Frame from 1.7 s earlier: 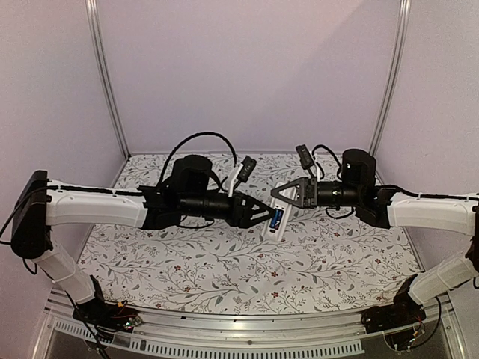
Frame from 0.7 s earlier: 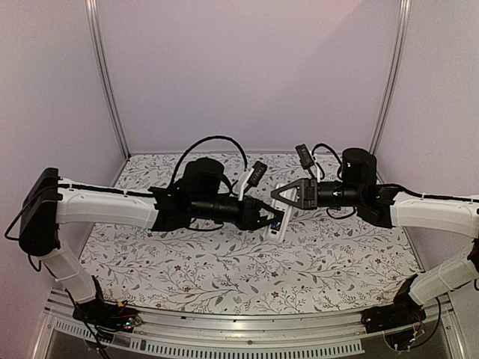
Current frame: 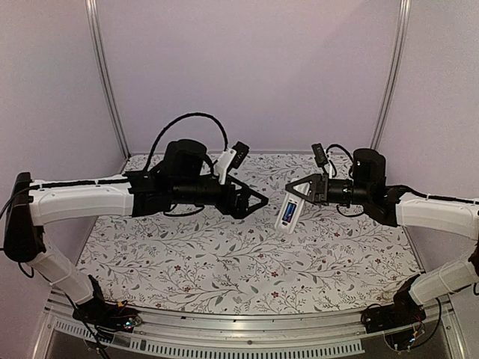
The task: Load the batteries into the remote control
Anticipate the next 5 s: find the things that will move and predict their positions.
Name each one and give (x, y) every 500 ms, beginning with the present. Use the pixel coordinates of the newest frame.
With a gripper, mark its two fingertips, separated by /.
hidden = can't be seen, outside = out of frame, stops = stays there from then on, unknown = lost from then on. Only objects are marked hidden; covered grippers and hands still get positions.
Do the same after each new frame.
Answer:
white remote control: (292, 208) (283, 225) (272, 239) (276, 243) (279, 248) (281, 250) (281, 250) (281, 250) (281, 250) (281, 250) hidden
white battery cover: (204, 207) (204, 207) (204, 207) (204, 207) (204, 207) (204, 207) (204, 208) (211, 209) (231, 225) (248, 272) (251, 285)
robot's left gripper: (248, 188)/(267, 201) (211, 182)/(233, 190) (185, 190)/(204, 193) (184, 189)/(202, 192) (194, 196)/(205, 198) (199, 204)/(205, 205) (201, 206)/(205, 206) (203, 210)/(203, 210) (231, 216)/(231, 216) (246, 270)/(246, 270) (252, 292)/(252, 292)
robot's right gripper: (287, 188)/(289, 189) (283, 208)/(286, 210) (268, 220)/(272, 223) (277, 229)/(286, 235) (290, 237)/(302, 244) (304, 236)/(320, 243) (306, 224)/(321, 228) (302, 219)/(315, 221) (296, 220)/(304, 211) (277, 264)/(279, 244) (265, 294)/(263, 272)

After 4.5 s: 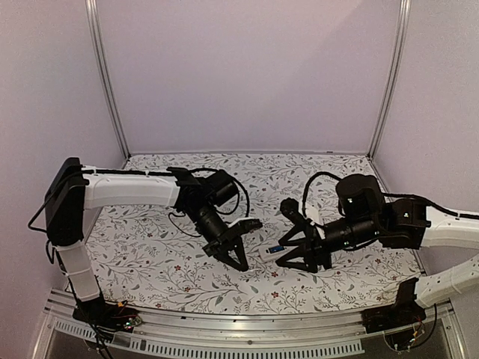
white battery cover: (248, 272) (251, 285) (253, 292) (253, 292) (255, 286) (269, 235) hidden hidden hidden hidden (267, 214)
robot's left gripper: (246, 270)/(246, 270) (252, 292)/(252, 292) (253, 292)/(253, 292) (254, 292)/(254, 292) (239, 257)/(251, 250) (193, 184)/(210, 195) (246, 213)/(259, 243) (264, 203)/(273, 224) (259, 197)/(265, 213) (258, 204)/(261, 212) (261, 210)/(263, 217)
robot's right gripper: (277, 264)/(279, 244) (265, 294)/(263, 272) (261, 297)/(259, 280) (255, 291)/(255, 290) (257, 288)/(257, 287) (277, 227)/(278, 226) (280, 201)/(280, 201) (271, 205)/(271, 205) (271, 202)/(271, 202) (270, 202)/(270, 203) (295, 201)/(299, 208)

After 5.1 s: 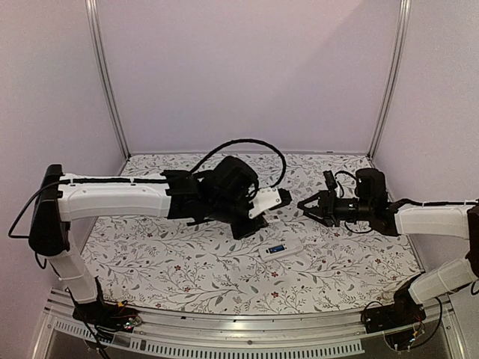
white battery cover: (270, 219) (273, 231) (276, 244) (277, 246) stops
robot's left gripper: (263, 217)/(265, 224) (268, 241)/(269, 247) (272, 242)/(274, 248) (273, 242)/(275, 248) (272, 244)/(273, 249) (272, 243)/(274, 249) (272, 243)/(274, 249) (273, 244)/(275, 249) (271, 243)/(274, 253) (272, 241)/(276, 255) (264, 237)/(270, 253)
robot's right gripper: (298, 205)/(304, 212) (302, 229)/(307, 232) (299, 235)/(302, 237) (299, 232)/(302, 235) (299, 232)/(302, 235) (299, 232)/(302, 234) (300, 231)/(302, 234) (300, 232)/(302, 234) (300, 231)/(302, 234) (300, 231)/(302, 234) (299, 232)/(304, 238)

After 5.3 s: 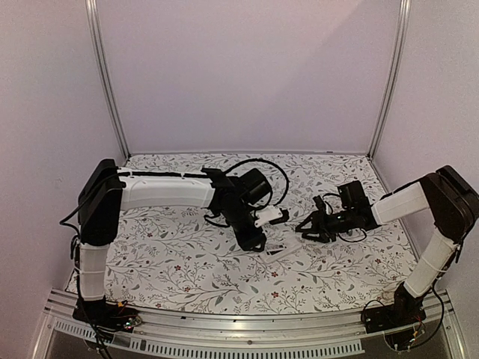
white battery cover: (275, 248) (275, 248) (275, 248) (275, 248) (275, 248) (276, 250) (277, 255) (279, 262) stops
robot's left gripper: (256, 238)/(261, 250) (258, 234)/(261, 241) (259, 232)/(262, 240) (260, 237)/(262, 244) (262, 242)/(264, 248) (264, 241)/(266, 247) (264, 243)/(267, 250) (258, 234)/(258, 252) (281, 251)/(274, 266) (283, 250)/(275, 263) (279, 253)/(272, 264)

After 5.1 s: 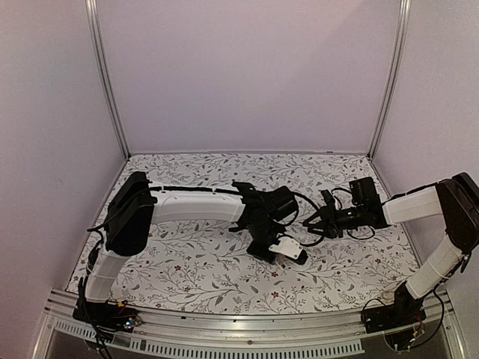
white battery cover: (280, 261) (280, 260) (280, 249) (279, 243) (277, 244) (275, 245) stops
robot's left gripper: (278, 253)/(272, 263) (276, 253)/(272, 259) (278, 246)/(275, 253) (268, 234)/(269, 240) (266, 238)/(269, 244) (267, 242)/(269, 247) (268, 245)/(271, 251) (266, 246)/(269, 251) (267, 245)/(270, 251) (267, 248)/(269, 253) (267, 248)/(270, 255)
robot's right gripper: (304, 224)/(309, 229) (304, 224)/(309, 230) (304, 224)/(309, 230) (304, 225)/(309, 231) (299, 230)/(305, 236) (295, 235)/(300, 240) stops

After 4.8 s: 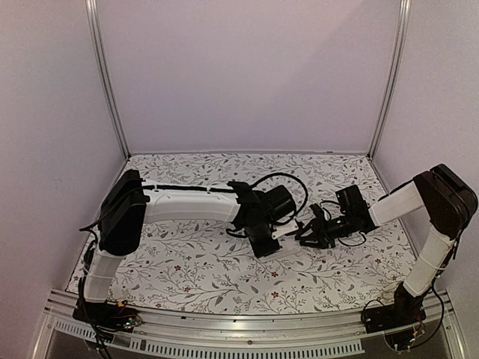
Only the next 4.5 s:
robot's left gripper: (268, 248)/(270, 254) (268, 248)/(271, 257) (267, 243)/(273, 259) (265, 225)/(273, 240) (260, 230)/(267, 244) (261, 238)/(267, 250) (264, 239)/(270, 251) (258, 242)/(264, 254) (259, 238)/(266, 252) (261, 236)/(272, 260)
robot's right gripper: (296, 238)/(300, 243) (296, 238)/(300, 243) (296, 238)/(300, 243) (296, 237)/(300, 243) (296, 237)/(300, 243) (296, 237)/(300, 243) (296, 237)/(300, 243) (296, 239)/(302, 245) (297, 239)/(302, 245) (308, 212)/(315, 220)

